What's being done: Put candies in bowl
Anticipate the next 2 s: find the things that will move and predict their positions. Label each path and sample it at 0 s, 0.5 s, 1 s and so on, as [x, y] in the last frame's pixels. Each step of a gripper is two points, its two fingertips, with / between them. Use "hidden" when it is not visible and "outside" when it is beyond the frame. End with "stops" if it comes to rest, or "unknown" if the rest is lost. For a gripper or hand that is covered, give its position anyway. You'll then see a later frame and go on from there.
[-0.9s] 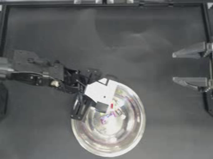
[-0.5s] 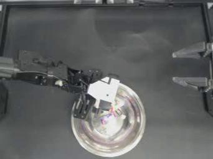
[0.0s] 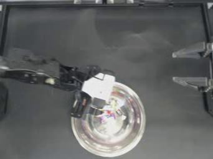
left gripper: [109, 94]/[103, 113] [97, 79]/[92, 98] [73, 67]/[72, 87] [57, 66]/[57, 84] [44, 69]/[43, 87]

